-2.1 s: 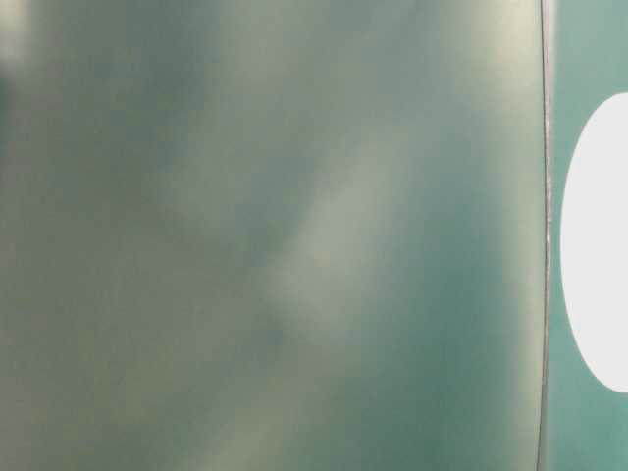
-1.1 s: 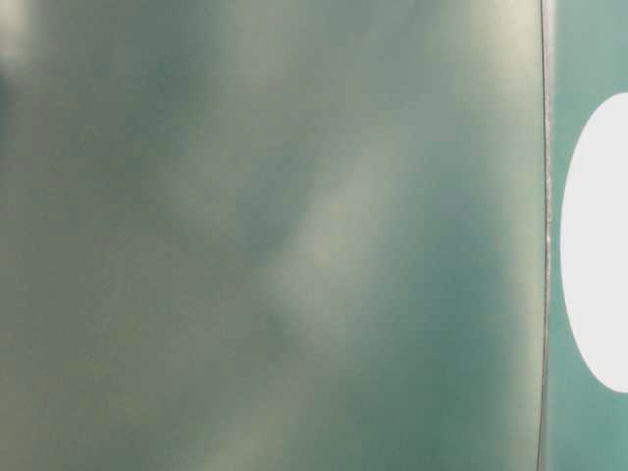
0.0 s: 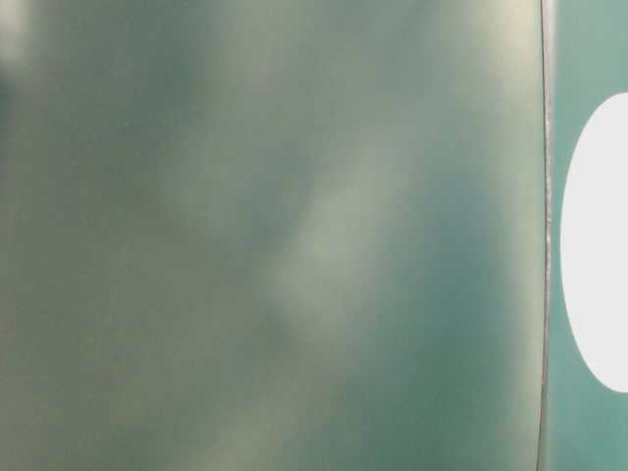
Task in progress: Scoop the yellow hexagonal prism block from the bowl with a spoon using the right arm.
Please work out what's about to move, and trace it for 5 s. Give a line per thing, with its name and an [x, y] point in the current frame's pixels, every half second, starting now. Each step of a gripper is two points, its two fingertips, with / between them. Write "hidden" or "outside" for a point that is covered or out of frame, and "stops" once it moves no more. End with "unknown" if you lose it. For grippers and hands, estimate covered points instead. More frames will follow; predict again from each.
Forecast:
red plastic spoon: hidden hidden hidden hidden hidden hidden hidden hidden hidden [620, 59] [523, 72]

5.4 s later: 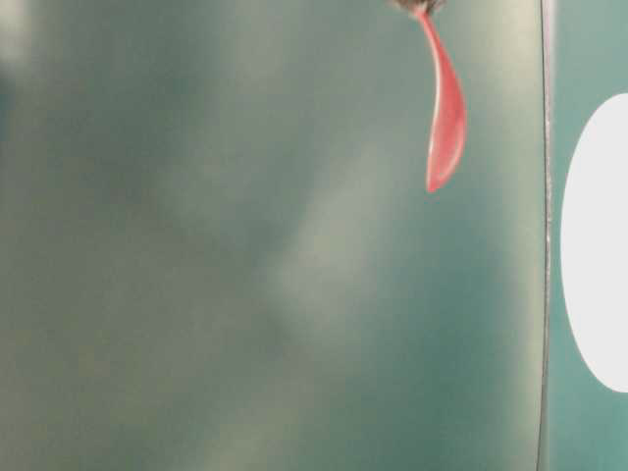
red plastic spoon: [444, 83] [494, 161] [559, 139] [574, 136] [594, 119] [603, 133] [603, 170] [603, 207] [555, 232] [526, 191] [554, 122]
robot's right gripper: outside/[417, 18] [449, 83]/[460, 97] [498, 82]/[498, 95] [507, 82]/[499, 102] [548, 82]/[534, 105] [578, 115]/[560, 135] [591, 186]/[569, 197] [583, 210]/[562, 215] [497, 213]/[486, 214] [453, 146]/[449, 155] [480, 77]/[473, 93]

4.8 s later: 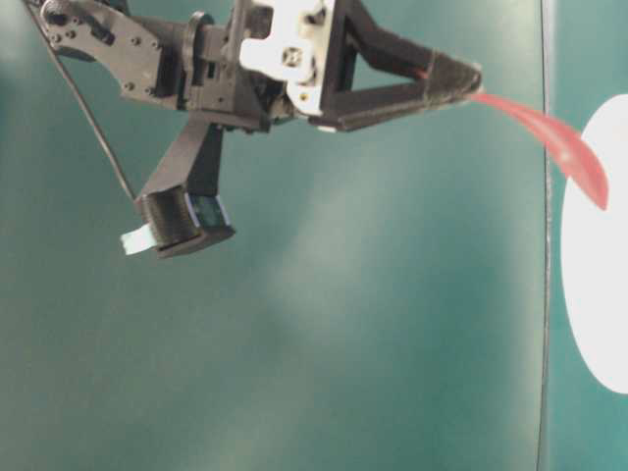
red plastic spoon: [543, 129] [568, 113] [591, 104] [600, 136] [605, 177] [598, 253] [601, 277] [593, 279] [580, 244] [567, 201] [557, 184]
white bowl: [604, 243] [604, 243] [604, 243] [605, 244] [605, 244] [600, 258] [597, 267] [601, 260] [603, 253] [604, 248] [604, 245]
yellow hexagonal block: hidden hidden hidden hidden hidden hidden hidden [608, 352] [591, 313] [570, 265] [556, 246]
robot's right gripper: [471, 86]/[466, 101] [503, 76]/[493, 93] [537, 77]/[524, 92] [573, 117]/[555, 128] [593, 167]/[572, 173] [577, 251]/[557, 246] [568, 282]/[548, 273] [561, 256]/[544, 245] [560, 179]/[543, 177] [535, 118]/[521, 123] [527, 120]/[514, 125]

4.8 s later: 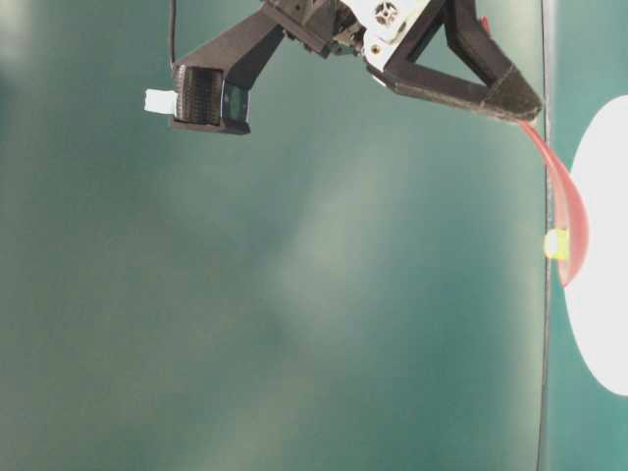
red plastic spoon: [558, 183] [554, 186] [510, 188] [456, 189] [401, 191] [389, 192] stops
yellow hexagonal block: [558, 244] [553, 248] [509, 251] [454, 255] [399, 258] [387, 259] stops
robot's right gripper: [530, 117]/[517, 123] [528, 120]/[514, 125] [452, 139]/[445, 145] [369, 131]/[372, 138] [353, 129]/[357, 136] stops

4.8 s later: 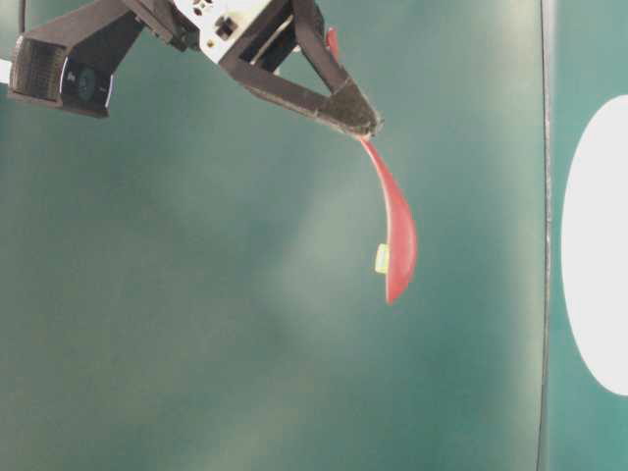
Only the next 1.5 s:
red plastic spoon: [390, 192] [390, 192] [405, 181] [417, 171]
yellow hexagonal block: [387, 259] [387, 259] [403, 246] [417, 235]
robot's right gripper: [353, 129]/[358, 136] [353, 128]/[358, 136] [353, 129]/[358, 136] [384, 95]/[386, 106]

